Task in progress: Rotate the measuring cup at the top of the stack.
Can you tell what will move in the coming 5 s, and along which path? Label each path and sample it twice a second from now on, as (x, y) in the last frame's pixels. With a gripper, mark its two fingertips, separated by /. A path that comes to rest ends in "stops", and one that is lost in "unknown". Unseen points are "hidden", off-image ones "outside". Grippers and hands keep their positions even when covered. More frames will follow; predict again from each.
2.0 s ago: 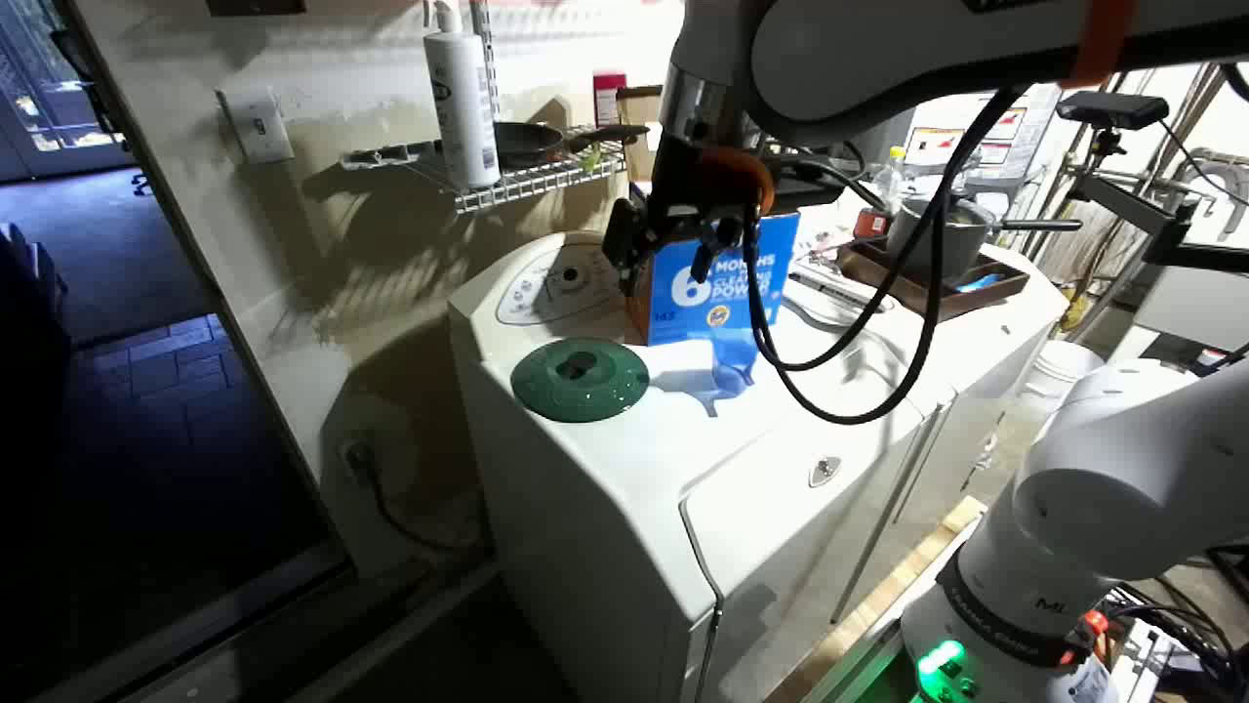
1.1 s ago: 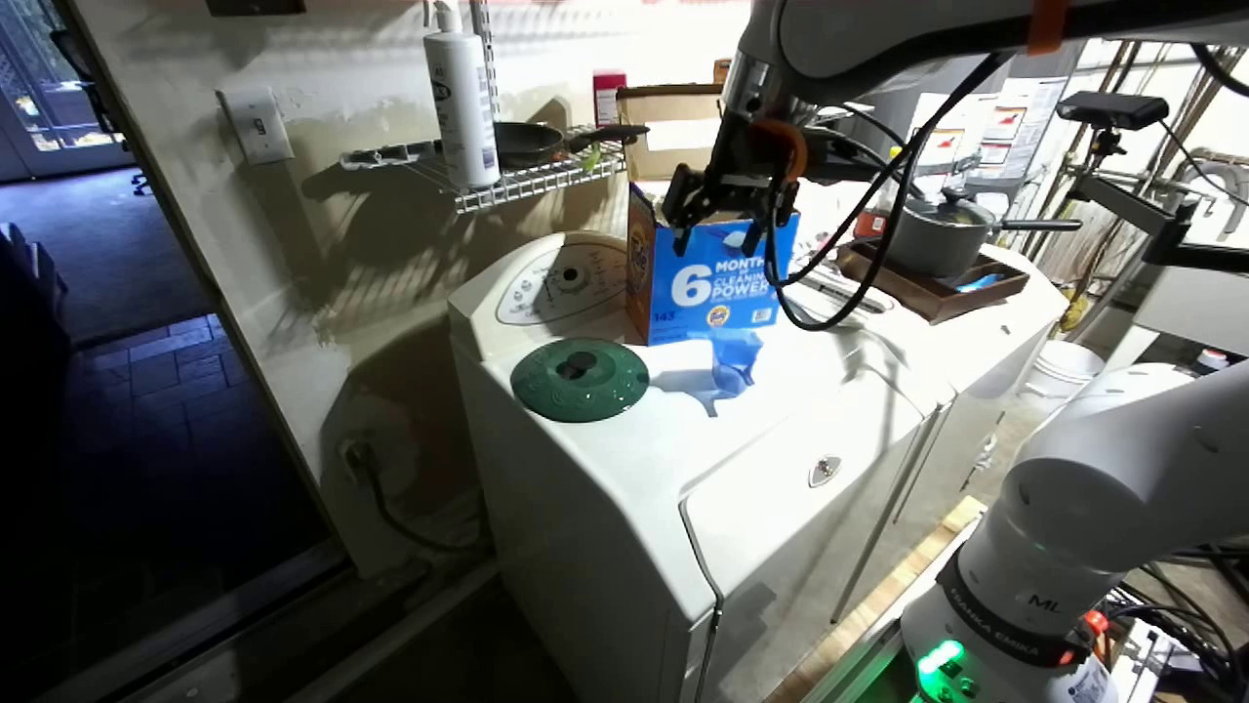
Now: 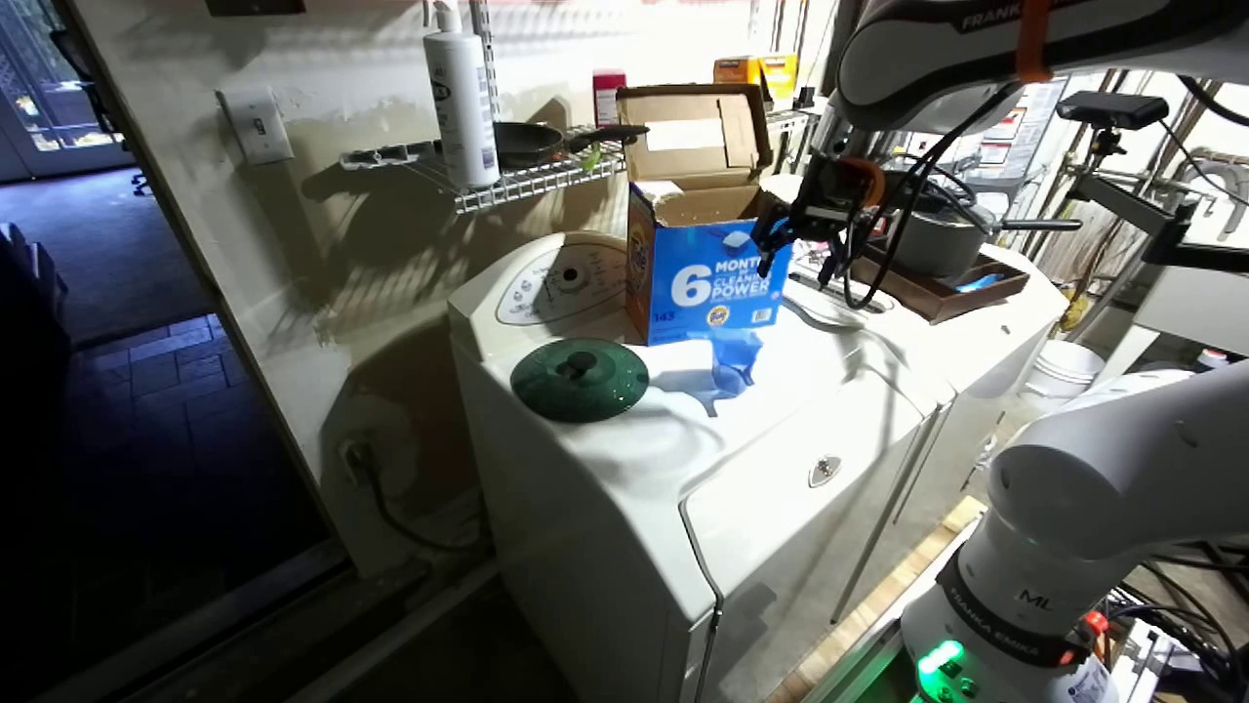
gripper: (820, 281)/(764, 275) (828, 292)/(773, 286) (829, 309)/(778, 305) (815, 317)/(767, 314) (798, 329)/(751, 324) (780, 335)/(739, 328) (769, 340)/(738, 334) (755, 344)/(745, 342) (749, 342)/(747, 341) (744, 336)/(743, 336) (745, 326)/(744, 326)

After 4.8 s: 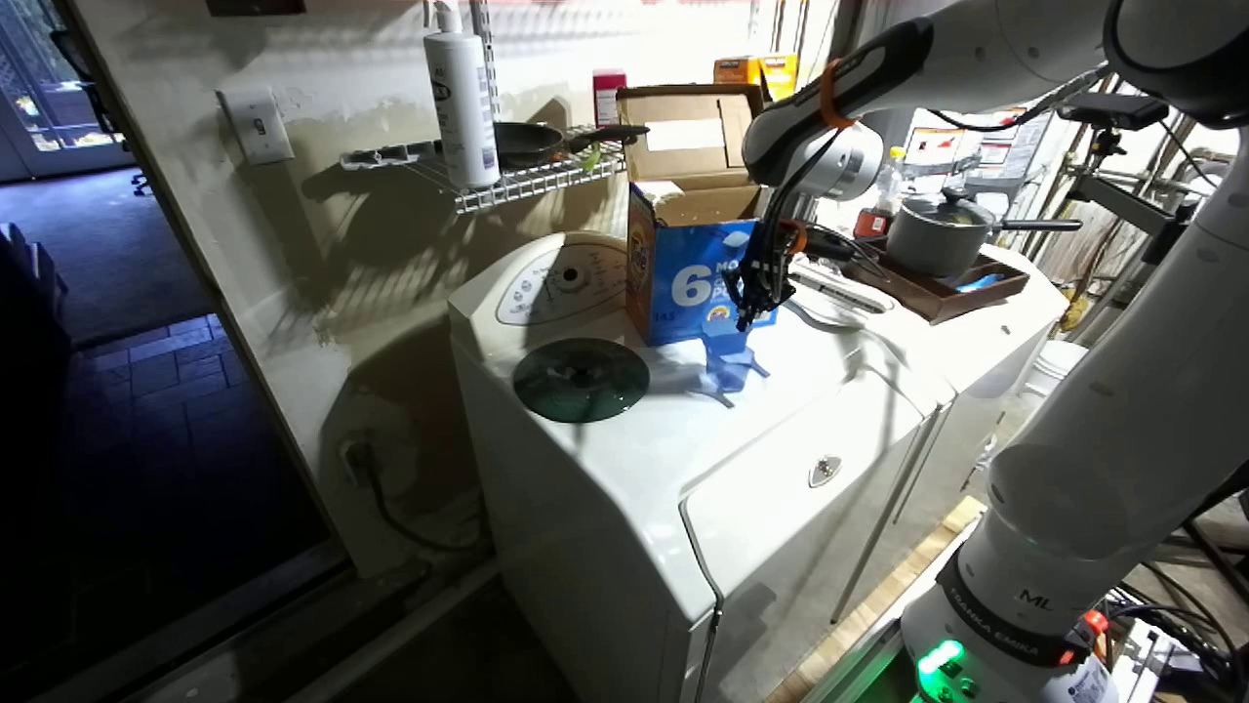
translucent blue measuring cup: (726, 344) (745, 333) (761, 328) (776, 324) (790, 320) (772, 320) (751, 318) (737, 321) (734, 330) (734, 339) (735, 348)
gripper: (744, 331)/(742, 331) (758, 321)/(757, 321) (789, 309)/(788, 310) (791, 300)/(790, 300) (796, 303)/(796, 304) (772, 303)/(772, 303) (747, 300)/(747, 301) (730, 303)/(730, 304) (725, 312)/(725, 313) (723, 323)/(723, 324) (727, 330)/(728, 331)

